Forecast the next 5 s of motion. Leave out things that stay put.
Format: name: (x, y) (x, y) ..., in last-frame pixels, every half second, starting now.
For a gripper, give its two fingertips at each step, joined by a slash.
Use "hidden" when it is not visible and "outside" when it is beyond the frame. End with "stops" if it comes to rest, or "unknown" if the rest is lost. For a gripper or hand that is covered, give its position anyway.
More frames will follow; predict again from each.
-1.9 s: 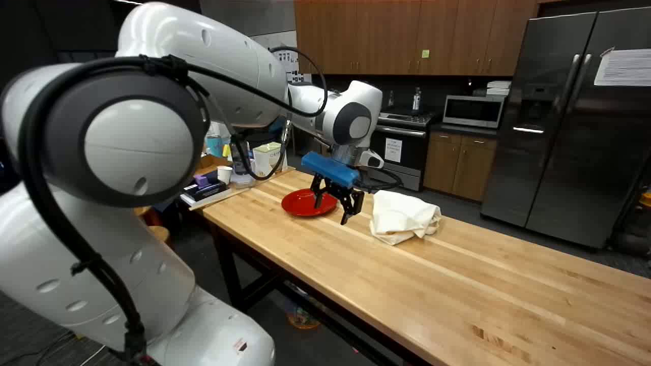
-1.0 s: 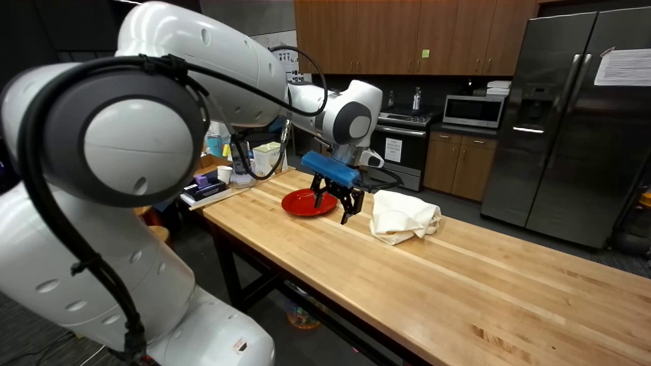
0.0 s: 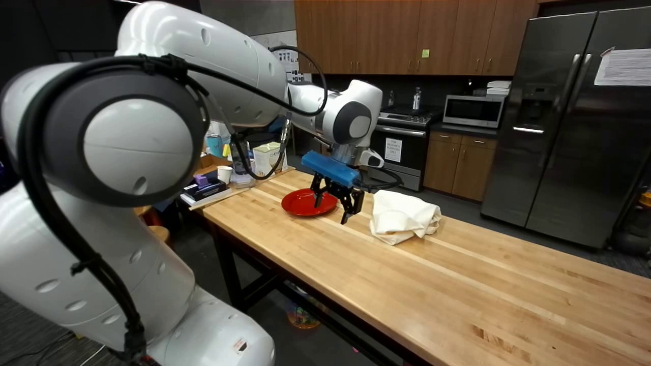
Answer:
gripper: (343, 225)/(318, 210) (343, 223)/(318, 209) (352, 193)/(327, 181) (375, 156)/(350, 148) (391, 150)/(369, 143) (397, 164)/(376, 158) (397, 169)/(376, 162) (386, 168)/(369, 157) (390, 163)/(379, 148) (399, 173)/(392, 158) (404, 189)/(400, 176)

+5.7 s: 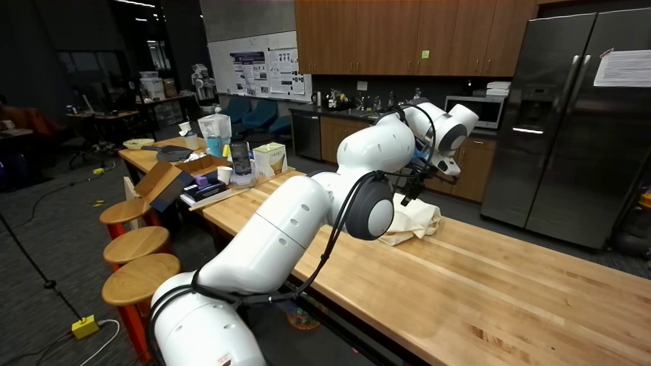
gripper: (402, 205)/(402, 194) (400, 208)/(401, 197) (398, 204)/(402, 192) (404, 203)/(413, 191) (418, 206)/(432, 196) (427, 212)/(445, 206) (429, 216)/(448, 212) (423, 218)/(443, 217) (422, 217)/(435, 217) (426, 213)/(427, 213) (412, 208)/(413, 208)

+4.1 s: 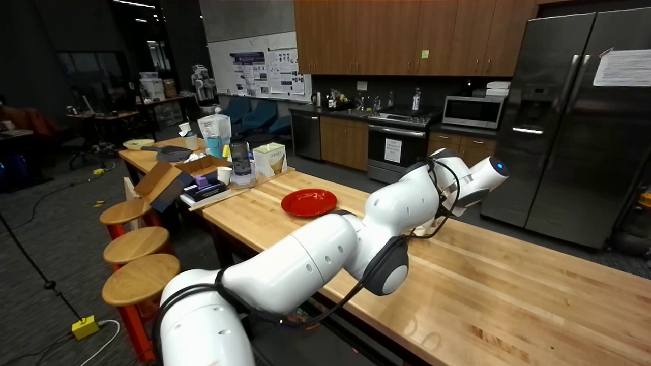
cream cloth: (405, 217) (404, 217) (394, 217) (383, 217) (374, 217) (369, 219) (364, 219) (359, 218) (359, 212) (355, 206) (349, 196)
red plate: (309, 202) (309, 202) (309, 202) (309, 202) (309, 202) (309, 202) (307, 202) (303, 202) (298, 202) (292, 202) (283, 204)
gripper: (422, 217)/(434, 217) (425, 212)/(426, 212) (411, 209)/(411, 209) (400, 213)/(400, 213) (388, 213)/(388, 213) (383, 214)/(383, 214) (376, 214)/(376, 214) (369, 210)/(369, 209) (367, 197)/(367, 197) (357, 189)/(357, 189) (345, 176)/(346, 176)

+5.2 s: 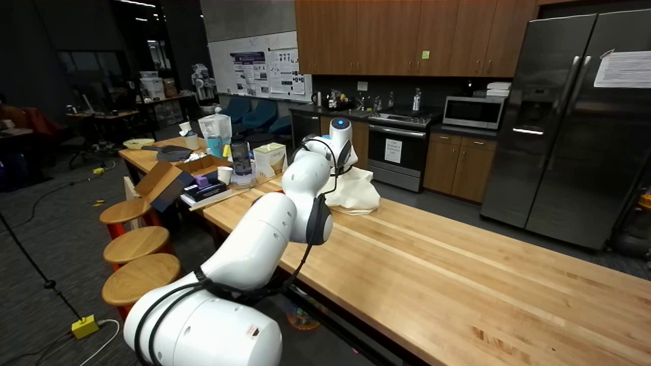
cream cloth: (347, 192) (338, 186) (328, 179) (315, 169) (311, 166) (313, 167) (318, 173) (324, 181) (328, 189) (330, 195) (326, 194)
gripper: (341, 170)/(341, 170) (327, 162)/(327, 162) (320, 158)/(320, 157) (311, 140)/(311, 140) (305, 136)/(305, 136) (307, 141)/(307, 140) (314, 153)/(314, 153) (316, 176)/(317, 176) (314, 201)/(314, 201) (314, 220)/(315, 220) (306, 223)/(306, 223)

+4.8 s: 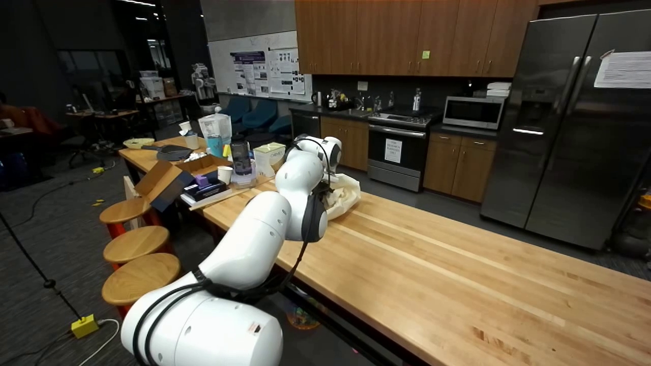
cream cloth: (329, 196) (323, 191) (319, 187) (322, 189) (325, 191) (325, 190) (317, 190) (305, 193) (315, 191) (326, 187) (334, 183)
red plate: (274, 206) hidden hidden hidden hidden (267, 201) hidden hidden hidden (255, 203) (255, 203)
gripper: (309, 224)/(309, 224) (301, 216)/(301, 215) (289, 197)/(290, 197) (287, 200)/(287, 200) (304, 213)/(304, 212) (303, 205)/(303, 205) (283, 201)/(283, 201) (268, 204)/(268, 204) (290, 208)/(290, 208) (314, 203)/(314, 203) (334, 198)/(334, 197)

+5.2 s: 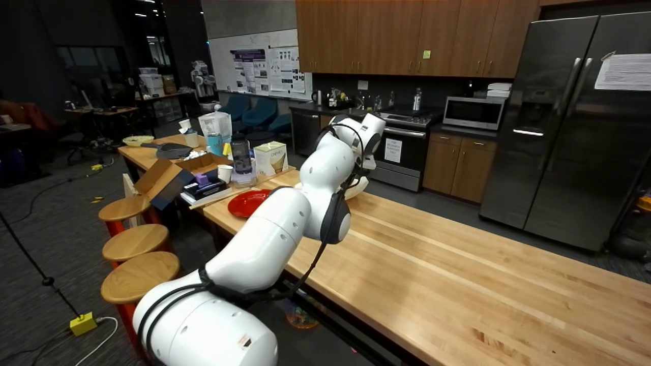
cream cloth: (338, 181) hidden hidden hidden hidden hidden hidden (416, 206) (416, 206) (418, 207) (431, 210)
gripper: (342, 194)/(342, 194) (361, 177)/(361, 177) (383, 168)/(383, 168) (398, 169)/(398, 169) (408, 171)/(408, 171) (430, 176)/(430, 176) (442, 188)/(442, 188) (446, 199)/(447, 199) (446, 199)/(447, 199) (453, 200)/(454, 200) (476, 216)/(476, 216)

